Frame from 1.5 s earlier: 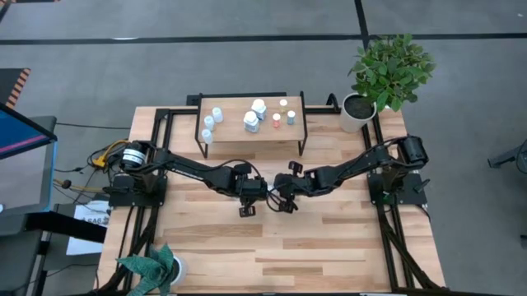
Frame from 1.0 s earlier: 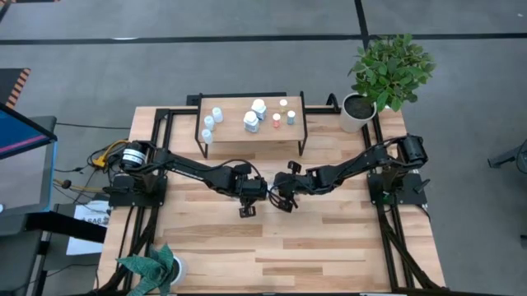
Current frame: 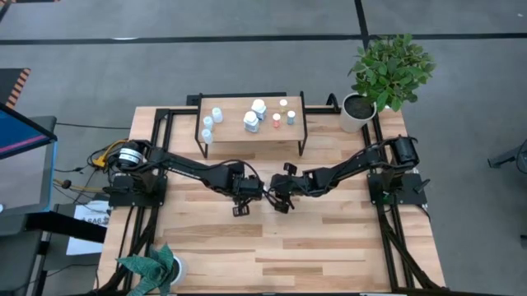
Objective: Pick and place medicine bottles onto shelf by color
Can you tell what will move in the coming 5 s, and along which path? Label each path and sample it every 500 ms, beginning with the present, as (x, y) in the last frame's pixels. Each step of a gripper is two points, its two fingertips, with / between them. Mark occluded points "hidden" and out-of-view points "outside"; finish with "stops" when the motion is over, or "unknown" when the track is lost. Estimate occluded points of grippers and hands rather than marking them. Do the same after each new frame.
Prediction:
robot's right gripper: (270, 191)/(271, 186) (270, 191)/(271, 186) (267, 192)/(269, 187) (261, 194)/(262, 188) (258, 191)/(259, 186) (257, 190)/(257, 185) (257, 187)/(258, 181) (277, 186)/(278, 180) (279, 199)/(280, 194) (276, 198)/(277, 194) (272, 199)/(273, 194)

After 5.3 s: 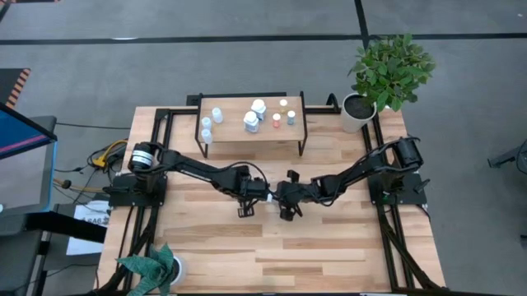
robot's left gripper: (247, 193)/(247, 193) (252, 199)/(252, 199) (261, 201)/(261, 201) (246, 196)/(246, 196) (241, 210)/(241, 210) (244, 205)/(244, 205) (248, 201)/(248, 204) (247, 196)/(247, 206) (223, 191)/(223, 197) (215, 182)/(215, 188) (204, 183)/(203, 189)
robot's right gripper: (271, 198)/(273, 193) (271, 196)/(271, 191) (269, 195)/(270, 190) (289, 189)/(289, 183) (306, 208)/(306, 203) (301, 204)/(301, 199) (295, 200)/(296, 191) (289, 204)/(292, 192) (275, 201)/(278, 190) stops

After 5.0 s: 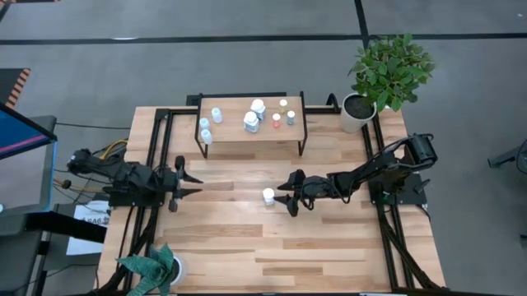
robot's right gripper: (273, 198)/(277, 188) (276, 201)/(279, 189) (262, 180)/(267, 164) (257, 123)/(265, 110) (265, 110)/(268, 105) (261, 112)/(263, 109) (260, 111)/(262, 108) (245, 140)/(246, 137) (207, 152)/(208, 149) (203, 147)/(204, 143) (206, 134)/(208, 131)

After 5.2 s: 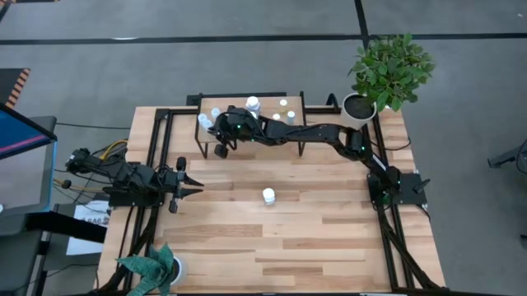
robot's right gripper: (207, 132)/(209, 129) (216, 142)/(217, 139) (272, 154)/(273, 150) (315, 180)/(317, 177) (298, 195)/(301, 191) (287, 187)/(296, 176) (274, 193)/(279, 183) (256, 200)/(264, 185) (259, 198)/(273, 189) stops

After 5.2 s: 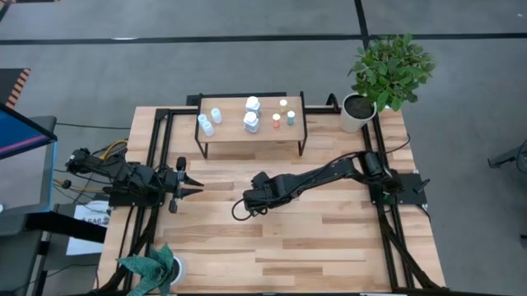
robot's right gripper: (259, 200)/(271, 192) (254, 196)/(260, 190) (240, 158)/(245, 150) (246, 135)/(249, 126) (249, 127)/(252, 118) (250, 126)/(253, 116) (250, 127)/(253, 115) (245, 124)/(248, 111) (271, 152)/(272, 138) (286, 177)/(286, 166) (308, 178)/(307, 168)

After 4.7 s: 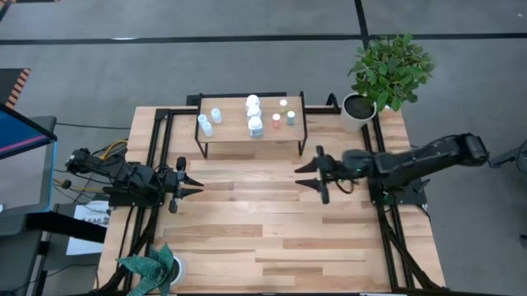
robot's right gripper: (293, 180)/(293, 170) (316, 177)/(315, 167) (322, 180)/(322, 173) (324, 184)/(324, 177) stops

